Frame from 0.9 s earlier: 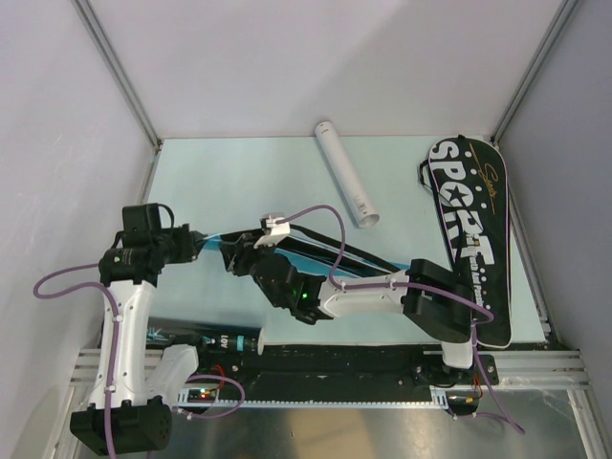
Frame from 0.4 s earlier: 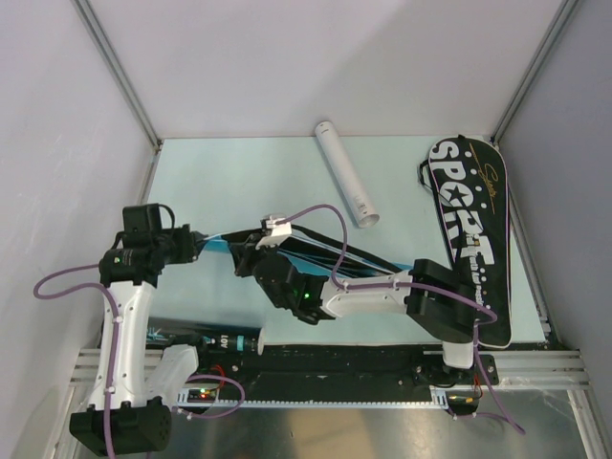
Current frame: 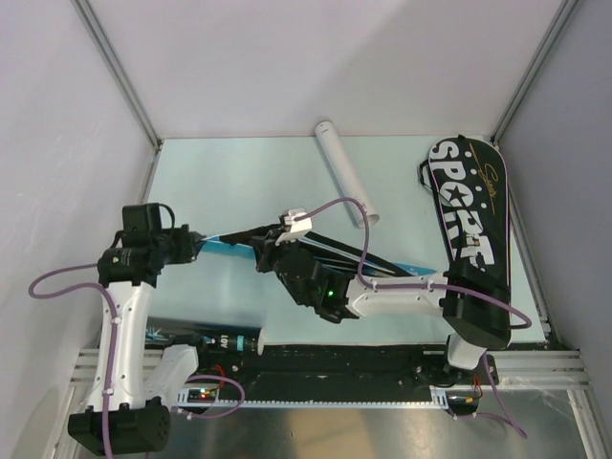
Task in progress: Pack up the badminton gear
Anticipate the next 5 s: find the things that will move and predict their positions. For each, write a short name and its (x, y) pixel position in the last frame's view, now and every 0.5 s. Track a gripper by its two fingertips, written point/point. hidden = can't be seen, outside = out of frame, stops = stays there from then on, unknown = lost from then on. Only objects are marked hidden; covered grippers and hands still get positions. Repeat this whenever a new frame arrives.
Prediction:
blue racket bag: (306, 255) (309, 256) (308, 256) (302, 254) (299, 251) (300, 250) (300, 249) (302, 249) (308, 251) (306, 251) (294, 251)
robot's left gripper: (202, 238)/(202, 238) (200, 238)/(200, 238) (200, 238)/(200, 238) (201, 237)/(201, 237) (202, 234)/(202, 234) (202, 233)/(202, 233) (203, 235)/(203, 235) (203, 235)/(203, 235) (206, 241)/(206, 241) (209, 245)/(209, 245) (189, 241)/(189, 241)
robot's right gripper: (252, 238)/(252, 238) (251, 249)/(251, 249) (230, 261)/(244, 255) (229, 252)/(244, 251) (223, 249)/(238, 247) (222, 245)/(237, 243) (222, 238)/(234, 236) (231, 237)/(231, 237) (239, 246)/(239, 246) (246, 255)/(246, 255) (268, 260)/(268, 260)

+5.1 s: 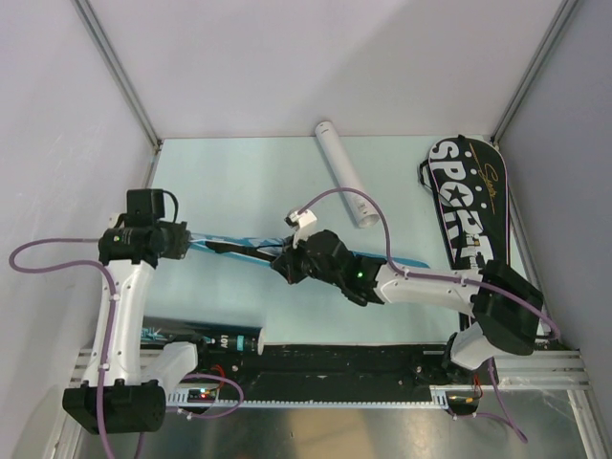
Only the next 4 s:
blue racket bag: (292, 251) (290, 253) (274, 248) (263, 248) (261, 242) (263, 234) stops
robot's left gripper: (187, 240)/(187, 240) (181, 237)/(181, 237) (156, 224)/(156, 224) (151, 227)/(151, 227) (157, 178)/(157, 178) (175, 179)/(191, 155) (193, 170)/(219, 154) (242, 200)/(270, 208) (237, 202)/(264, 213)
robot's right gripper: (273, 264)/(273, 264) (301, 271)/(301, 271) (408, 276)/(408, 276) (408, 266)/(408, 266) (390, 283)/(390, 283) (375, 287)/(394, 290) (377, 271)/(407, 275) (411, 238)/(441, 241) (412, 237)/(443, 240)

